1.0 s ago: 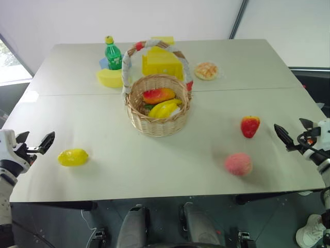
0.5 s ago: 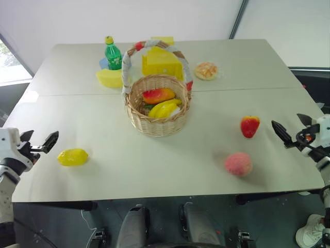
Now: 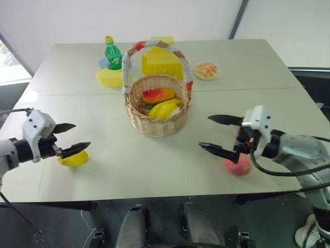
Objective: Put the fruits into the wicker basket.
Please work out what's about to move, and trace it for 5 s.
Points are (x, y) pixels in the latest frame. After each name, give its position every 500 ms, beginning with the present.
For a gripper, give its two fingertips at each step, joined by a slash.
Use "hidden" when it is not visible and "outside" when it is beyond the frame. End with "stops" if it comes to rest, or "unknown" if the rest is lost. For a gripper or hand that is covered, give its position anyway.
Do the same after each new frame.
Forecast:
yellow lemon: (73, 158) (73, 158) (73, 158) (95, 135) (156, 82) (152, 100) (142, 107) stops
pink peach: (238, 164) (238, 164) (238, 164) (238, 164) (238, 164) (238, 164) (238, 164) (219, 145) (195, 122) (167, 103) (151, 110)
left gripper: (76, 126)/(91, 143) (77, 138)/(79, 162) (76, 146)/(75, 169) (96, 129)/(100, 142) (150, 77)/(163, 89) (152, 83)/(167, 100) (181, 136)/(184, 165) (163, 125)/(169, 150) (140, 112)/(151, 133) (137, 110)/(150, 130) (148, 112)/(159, 134)
right gripper: (207, 117)/(198, 143) (179, 126)/(172, 153) (172, 128)/(165, 156) (169, 127)/(163, 156) (170, 122)/(162, 151) (208, 118)/(196, 143) (240, 147)/(232, 173) (220, 130)/(213, 153) (195, 109)/(187, 128) (171, 84)/(159, 104) (207, 96)/(192, 117)

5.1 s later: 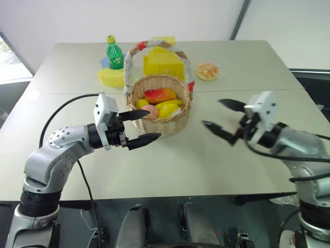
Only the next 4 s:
yellow lemon: (141, 106) (141, 106) (141, 106) (141, 106) (141, 106) (141, 106) (142, 105) (163, 94) (226, 85)
pink peach: (149, 113) (149, 113) (149, 113) (149, 113) (149, 113) (149, 113) (149, 111) (168, 100) (227, 91)
red and yellow strawberry: hidden (250, 127) (246, 123) (208, 107) (155, 91) (155, 97) (151, 97) (171, 88) (236, 83)
wicker basket: (157, 92) (157, 92) (157, 92) (157, 92) (157, 92) (157, 92) (158, 91) (183, 81) (250, 77)
red-orange mango: (159, 96) (159, 96) (159, 96) (159, 96) (159, 96) (159, 96) (160, 95) (183, 90) (249, 86)
yellow bananas: (165, 109) (165, 109) (165, 109) (165, 109) (165, 109) (165, 109) (166, 109) (188, 102) (249, 98)
left gripper: (151, 112)/(161, 134) (175, 119)/(183, 143) (169, 120)/(178, 143) (148, 114)/(158, 135) (138, 111)/(151, 131) (140, 108)/(153, 128) (146, 104)/(159, 124) (148, 100)/(162, 120) (158, 98)/(170, 118)
right gripper: (218, 100)/(202, 121) (255, 120)/(240, 122) (247, 116)/(233, 122) (213, 101)/(196, 112) (160, 86)/(145, 98) (171, 87)/(155, 108) (197, 80)/(179, 87) (216, 79)/(209, 81) (280, 79)/(273, 80)

